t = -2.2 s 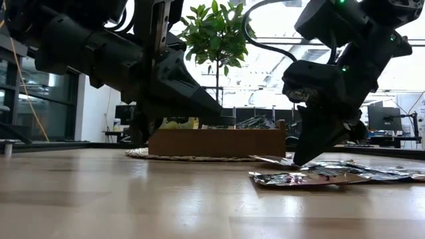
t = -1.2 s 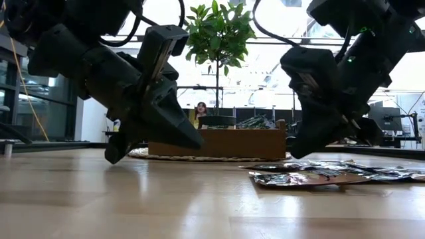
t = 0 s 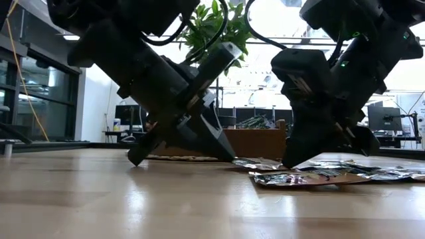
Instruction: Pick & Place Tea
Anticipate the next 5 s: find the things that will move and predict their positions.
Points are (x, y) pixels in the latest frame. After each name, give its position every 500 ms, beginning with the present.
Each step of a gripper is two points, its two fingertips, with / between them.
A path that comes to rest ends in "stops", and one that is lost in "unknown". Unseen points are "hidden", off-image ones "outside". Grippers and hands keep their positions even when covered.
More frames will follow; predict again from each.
pink foil tea packet: (262, 164) (255, 161) (255, 161) (251, 159) (253, 157) (256, 146) (253, 114) (240, 84) (232, 64) (237, 56) (239, 55)
pink foil tea packet: (308, 179) (308, 179) (308, 179) (308, 179) (309, 178) (330, 183) (362, 192) (367, 194) stops
robot's left gripper: (232, 145)/(232, 145) (220, 154)/(235, 141) (221, 156)/(248, 130) (229, 151)/(245, 135) (231, 150)/(231, 149) (234, 141)/(234, 141) (229, 87)/(229, 87) (209, 69)/(209, 69) (208, 47)/(208, 47) (213, 38)/(213, 38) (214, 38)/(214, 38)
robot's right gripper: (288, 171)/(288, 171) (289, 172)/(289, 172) (286, 170)/(286, 170) (279, 165)/(279, 165) (276, 162)/(276, 162) (273, 81)/(273, 81) (260, 21)/(260, 24) (254, 7)/(252, 19) outside/(238, 21) outside/(224, 27) (219, 18)/(218, 35)

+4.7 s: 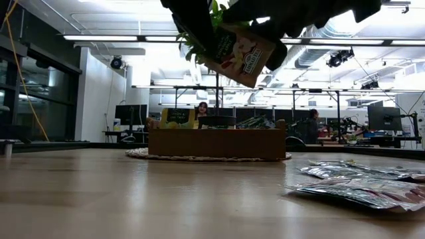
pink foil tea packet: (238, 55) (239, 54) (238, 53) (234, 37) (229, 19) (220, 2) hidden hidden hidden hidden (229, 1)
robot's left gripper: (214, 38)/(214, 38) (214, 38)/(214, 38) (214, 42)/(214, 40) (176, 57)/(178, 54) (190, 22)/(193, 4) outside outside outside outside outside outside
robot's right gripper: (223, 14)/(220, 40) (218, 25)/(218, 31) (217, 33)/(217, 34) (221, 33)/(221, 33) outside outside outside outside outside outside outside

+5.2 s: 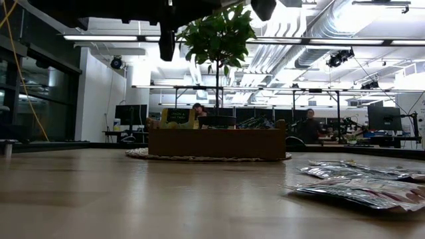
pink foil tea packet: (229, 1) (229, 11) (227, 21) (225, 32) (225, 38) (217, 74) (217, 110) hidden hidden hidden hidden
robot's left gripper: outside (219, 14)/(219, 14) (220, 31)/(220, 31) (217, 37)/(218, 35) (200, 63)/(209, 50) (141, 61)/(150, 55) (116, 69)/(124, 58) (114, 70)/(122, 59) (115, 68)/(123, 55) (143, 52)/(145, 25) (145, 54)/(138, 4)
robot's right gripper: outside outside (233, 7)/(230, 23) (231, 18)/(231, 19) (229, 25)/(229, 25) (222, 60)/(222, 60) (220, 98)/(220, 98) (225, 111)/(226, 111) (227, 88)/(229, 96) (279, 10)/(278, 26) (310, 5)/(310, 23)

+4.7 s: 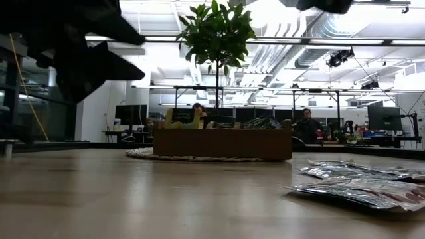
pink foil tea packet: (367, 194) (367, 194) (367, 194) (368, 193) (350, 192) (228, 188) (199, 179) (186, 173) (173, 168) (175, 158) (168, 155)
robot's left gripper: (145, 57)/(144, 23) (154, 52)/outside (170, 47)/outside (170, 60)/(175, 7) (152, 125)/(162, 78) (150, 148)/(170, 107) (114, 192)/(137, 164) (123, 195)/(148, 175) (133, 191)/(156, 171) (132, 192)/(132, 192) (123, 169)/(123, 169)
robot's right gripper: outside/(298, 8) (313, 63)/(313, 65) (364, 95)/(365, 95) (408, 140)/(408, 140) (409, 212)/(409, 212) (275, 213)/(275, 213) (238, 195)/(238, 195) (225, 187)/(225, 187) (204, 174)/(204, 174) (199, 171)/(199, 171) (181, 70)/(181, 70)

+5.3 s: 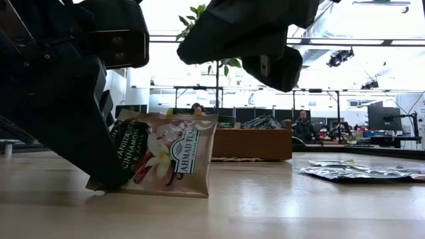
pink foil tea packet: (157, 155) (146, 135) (145, 85) (154, 51) (160, 45) (164, 46) (169, 53) (215, 53) (220, 69) (218, 90) (221, 110)
robot's left gripper: (116, 164)/(116, 164) (105, 164)/(105, 164) (117, 73)/(117, 73) (133, 42)/(133, 42) (129, 42)/(129, 42) (134, 42)/(134, 42) (140, 49)/(132, 43) (148, 28)/(142, 14) outside outside outside
robot's right gripper: (179, 54)/(180, 55) (156, 28)/(167, 67) (151, 7)/(161, 52) outside/(149, 32) outside/(147, 20) (146, 8)/(147, 9) (152, 18)/(152, 18) (206, 32)/(206, 32) (225, 53)/(225, 53) (219, 72)/(219, 72) (221, 90)/(221, 90)

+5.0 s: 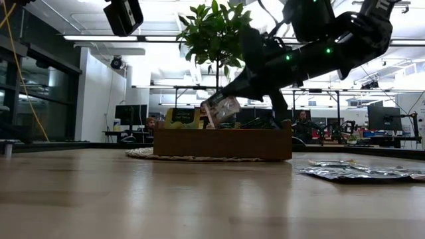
pink foil tea packet: (221, 110) (226, 117) (228, 123) (228, 123) (226, 120) (223, 116) (224, 120) (223, 123) (222, 126) (222, 128) (222, 129)
robot's right gripper: (221, 90)/(221, 90) (224, 99)/(224, 99) (221, 100)/(225, 104) (221, 102)/(225, 107) (222, 108)/(223, 109) (221, 103)/(221, 103) (220, 106)/(220, 106) (219, 109)/(220, 109) (216, 105)/(222, 111) (218, 76)/(222, 83) (250, 48)/(250, 48)

